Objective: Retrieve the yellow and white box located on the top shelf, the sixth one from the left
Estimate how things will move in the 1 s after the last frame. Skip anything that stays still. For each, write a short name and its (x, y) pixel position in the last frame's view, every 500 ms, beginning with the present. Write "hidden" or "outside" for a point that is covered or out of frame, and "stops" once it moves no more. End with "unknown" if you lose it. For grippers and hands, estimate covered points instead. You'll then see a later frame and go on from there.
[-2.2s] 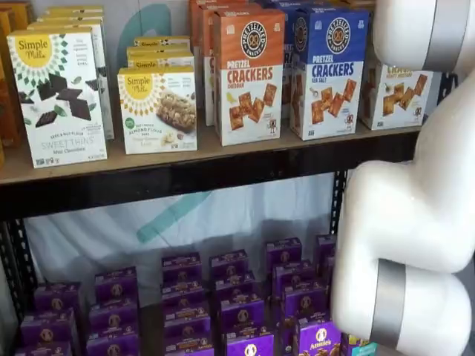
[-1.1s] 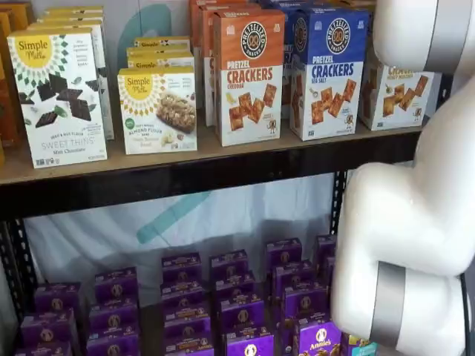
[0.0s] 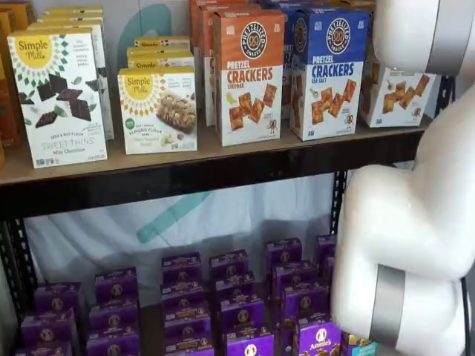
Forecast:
yellow and white pretzel cracker box: (403, 65) (415, 75) (421, 91)

